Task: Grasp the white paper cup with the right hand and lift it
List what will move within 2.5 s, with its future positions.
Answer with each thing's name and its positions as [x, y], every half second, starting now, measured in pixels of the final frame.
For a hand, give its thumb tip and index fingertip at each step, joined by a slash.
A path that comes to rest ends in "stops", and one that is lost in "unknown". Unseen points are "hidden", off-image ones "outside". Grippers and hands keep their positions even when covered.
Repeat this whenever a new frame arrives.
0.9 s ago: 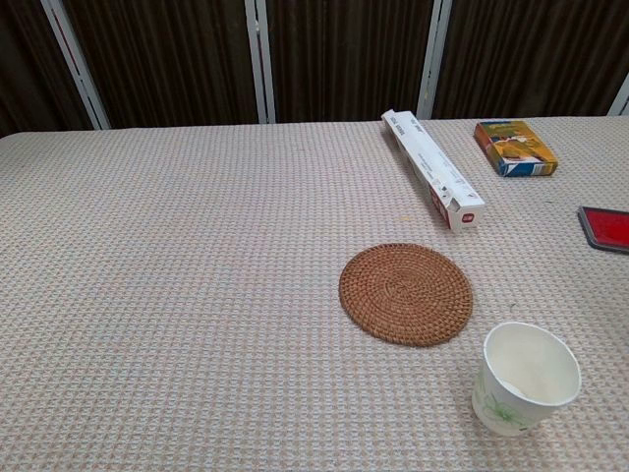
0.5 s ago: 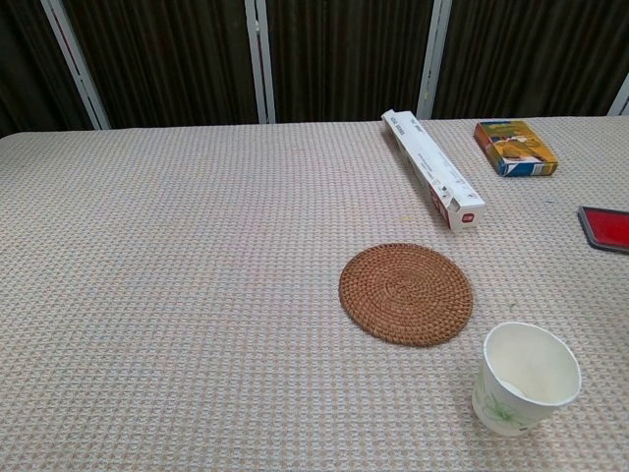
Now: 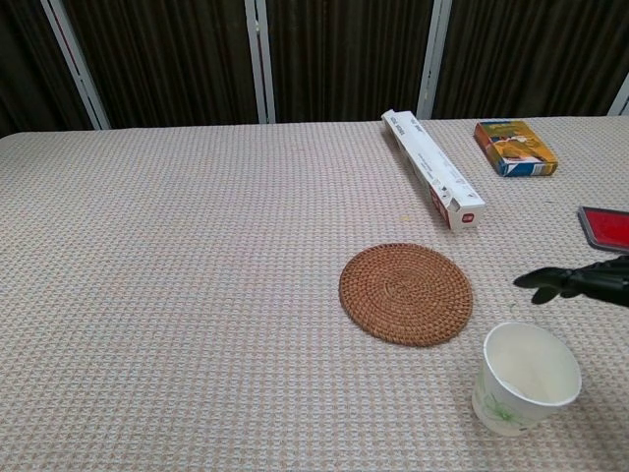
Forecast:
white paper cup: [524, 379] [522, 379] [482, 318] [439, 259] [421, 252] [419, 253]
right robot hand: [627, 418]/[514, 282] [553, 407]/[478, 332] [508, 341]/[458, 265] [458, 277]/[426, 212] [463, 282]/[411, 181] outside

